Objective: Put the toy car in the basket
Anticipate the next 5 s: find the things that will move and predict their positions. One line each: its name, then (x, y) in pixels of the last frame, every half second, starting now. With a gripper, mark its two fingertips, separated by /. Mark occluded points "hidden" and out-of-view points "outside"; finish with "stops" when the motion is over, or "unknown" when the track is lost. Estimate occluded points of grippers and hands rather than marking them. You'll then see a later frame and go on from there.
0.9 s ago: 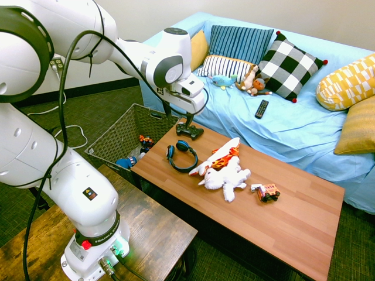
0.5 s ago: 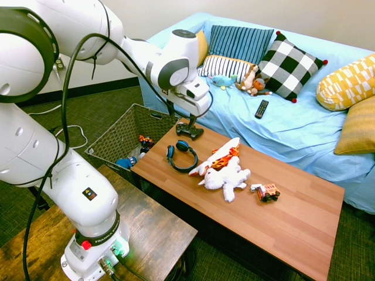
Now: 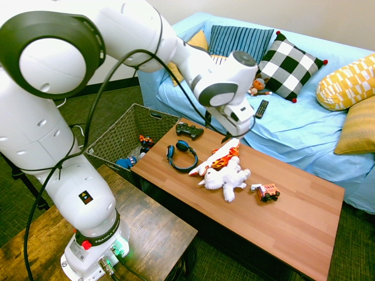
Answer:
orange toy truck: (266, 193) (266, 193) (266, 193) (266, 193) (266, 193) (266, 192) (276, 170) (234, 156) (183, 144) (140, 135) (124, 139)
gripper: (226, 143)/(212, 129) (252, 172)/(243, 156) (268, 197)/(261, 180) (271, 194)/(264, 179) (272, 196)/(265, 182) (271, 194)/(266, 186) (284, 180)/(278, 171) (240, 142)/(231, 138) (146, 135)/(139, 135) (144, 132)/(137, 132) (130, 135)/(122, 136)

